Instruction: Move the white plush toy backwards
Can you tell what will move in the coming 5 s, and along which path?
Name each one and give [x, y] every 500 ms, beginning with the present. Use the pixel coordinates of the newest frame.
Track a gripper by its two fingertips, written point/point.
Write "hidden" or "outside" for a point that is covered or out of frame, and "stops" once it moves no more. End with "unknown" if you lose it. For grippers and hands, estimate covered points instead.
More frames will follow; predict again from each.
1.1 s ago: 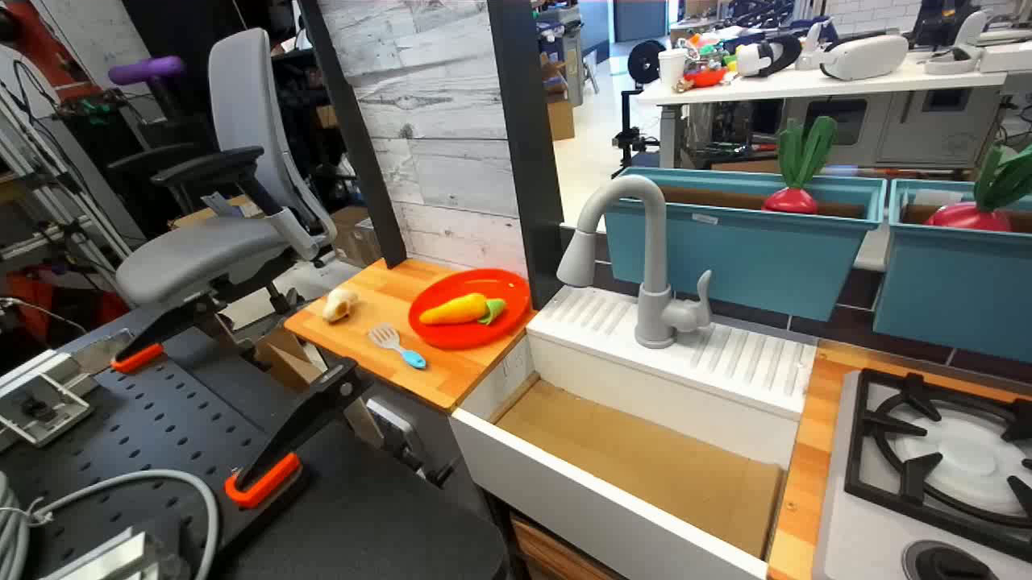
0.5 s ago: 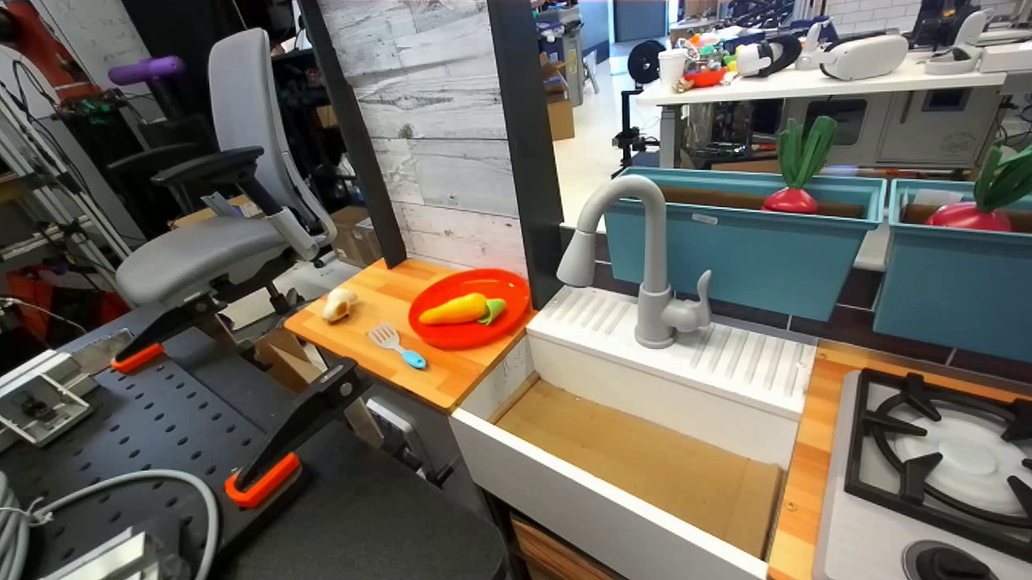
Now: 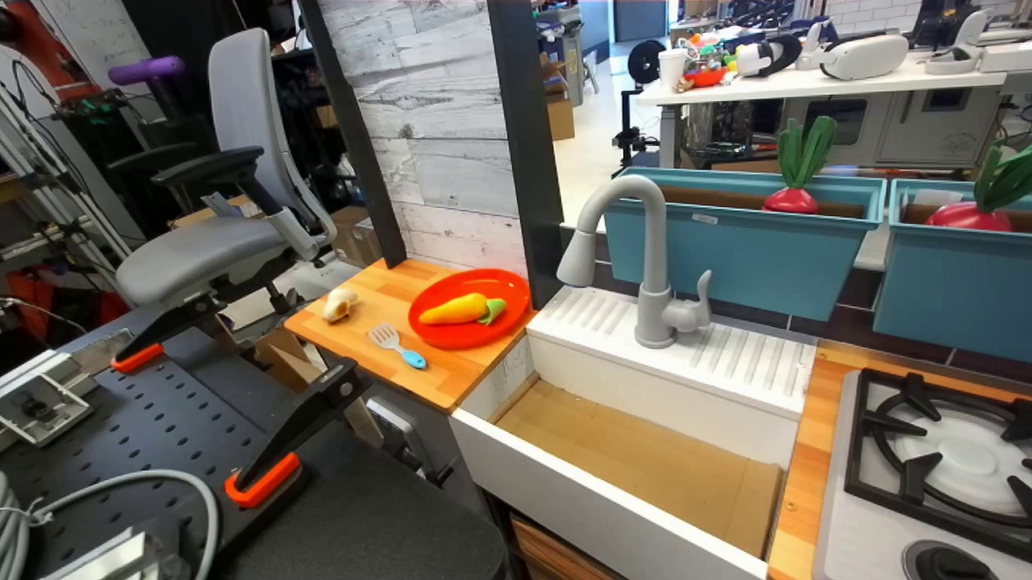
white plush toy: [339, 304] [339, 304] [339, 304] [339, 304] [339, 304] [339, 304] [339, 304] [339, 305] [338, 305] [337, 295] [362, 265]
gripper: outside outside [145, 97]/[111, 113] [239, 205]/[201, 201] [294, 252]/[257, 242] [310, 274]/[275, 264] [324, 294]/[295, 285] [346, 310]/[324, 302] [343, 315]/[336, 312] [336, 299]/[332, 297] [361, 258]/[356, 256]

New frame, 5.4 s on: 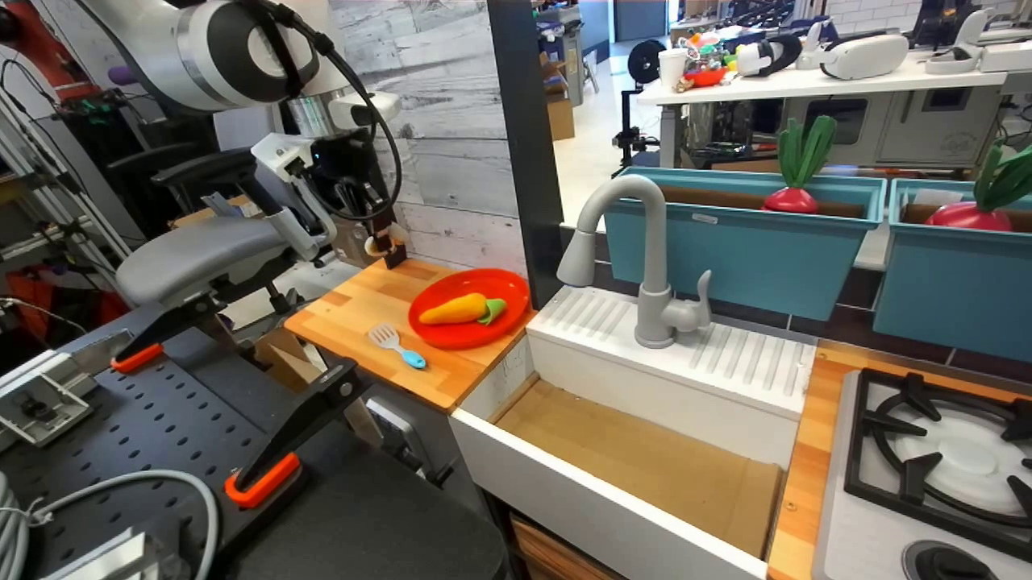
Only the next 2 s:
white plush toy: [382, 240] [402, 255] [404, 276] stops
gripper: [385, 249]/[381, 246] [407, 262]/[403, 260] [406, 284]/[404, 281] [409, 280]/[400, 270] [396, 263]/[379, 245]

